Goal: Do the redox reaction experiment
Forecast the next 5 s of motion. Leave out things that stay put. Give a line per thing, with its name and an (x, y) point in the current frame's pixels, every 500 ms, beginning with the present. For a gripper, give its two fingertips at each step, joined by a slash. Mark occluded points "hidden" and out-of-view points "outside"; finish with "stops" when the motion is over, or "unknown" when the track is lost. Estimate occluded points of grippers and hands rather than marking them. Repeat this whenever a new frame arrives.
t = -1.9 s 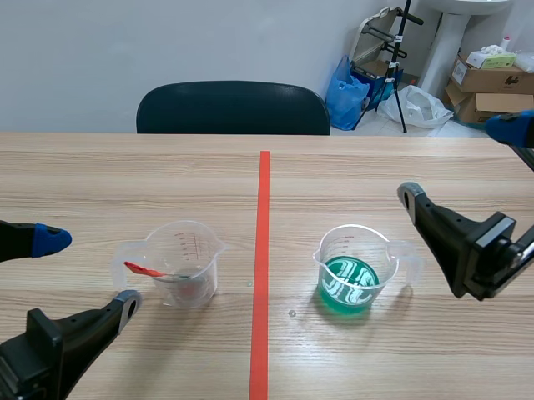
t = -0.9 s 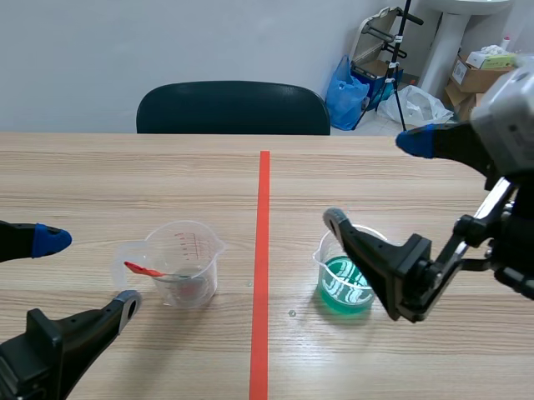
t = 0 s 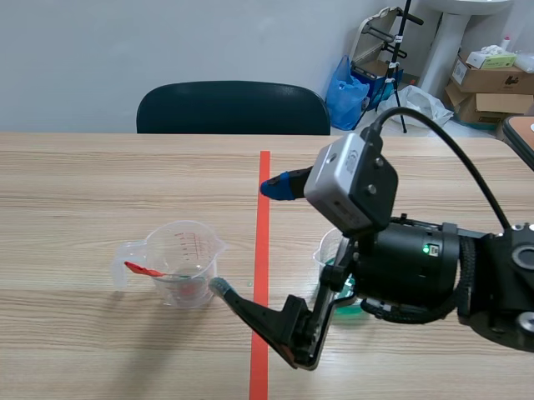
metal plate with red tab: (169, 277) (169, 277) (171, 272) (176, 254) (182, 237) (175, 192) (165, 140) (157, 107) (152, 103) stops
robot's right gripper: (225, 275)/(272, 191) (161, 291)/(206, 205) (142, 249)/(181, 183) (161, 217)/(165, 211) (164, 206)/(166, 204) (142, 150)/(143, 148) (120, 19)/(122, 17) (115, 0)/outside stops

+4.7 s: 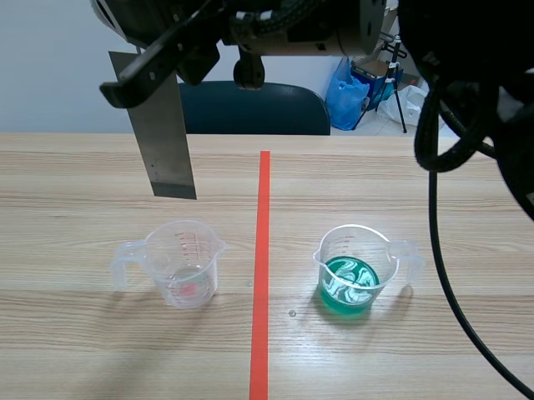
metal plate with red tab: (153, 101) (153, 102) (153, 102) (153, 102) (153, 102) (153, 102) (165, 102) (219, 103) (303, 111) (377, 130) (406, 142)
robot's right gripper: (114, 0)/outside (114, 0)/outside (114, 0)/outside (114, 0)/outside (114, 0)/outside outside outside (205, 14)/(207, 13) (302, 17)/(304, 15) (387, 51)/(389, 49) (427, 61)/(429, 60)

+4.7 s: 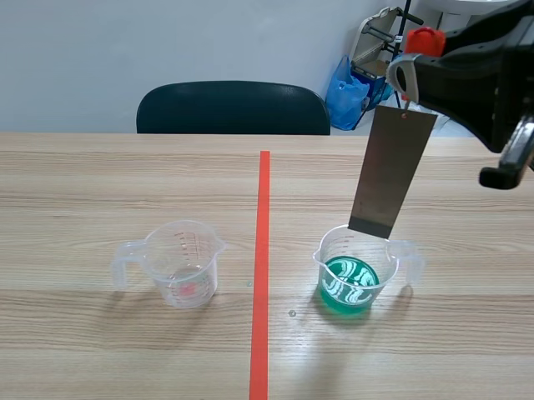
metal plate with red tab: (395, 144) (412, 140) (413, 137) stops
robot's right gripper: (407, 66)/(408, 64) (427, 60)/(428, 58) (427, 55)/(428, 54) stops

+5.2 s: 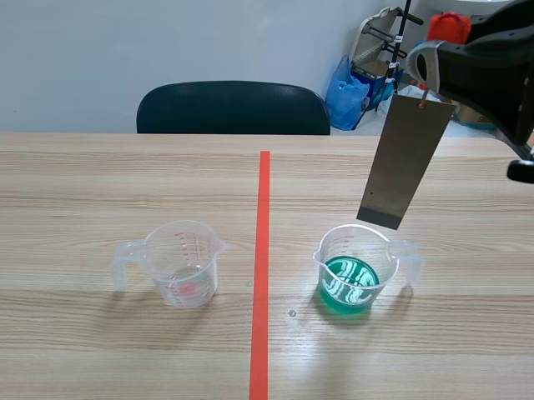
robot's left gripper: outside (12, 291)/(12, 291) (146, 250)/(146, 250) (238, 222)/(238, 222) (317, 202)/(317, 202) (327, 201)/(327, 201) (327, 201)/(327, 201) (300, 208)/(300, 208) (137, 230)/(137, 230) outside outside

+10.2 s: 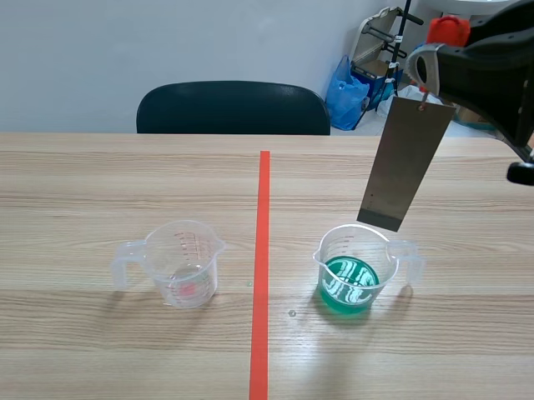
metal plate with red tab: (413, 135) (409, 142) (392, 167) (378, 191) (368, 208) (358, 225) (352, 235) stops
robot's right gripper: (426, 56)/(428, 54) (415, 69)/(416, 67) (396, 108)/(397, 107) (384, 143)/(385, 141) (358, 187)/(359, 185) (355, 191)/(356, 190) stops

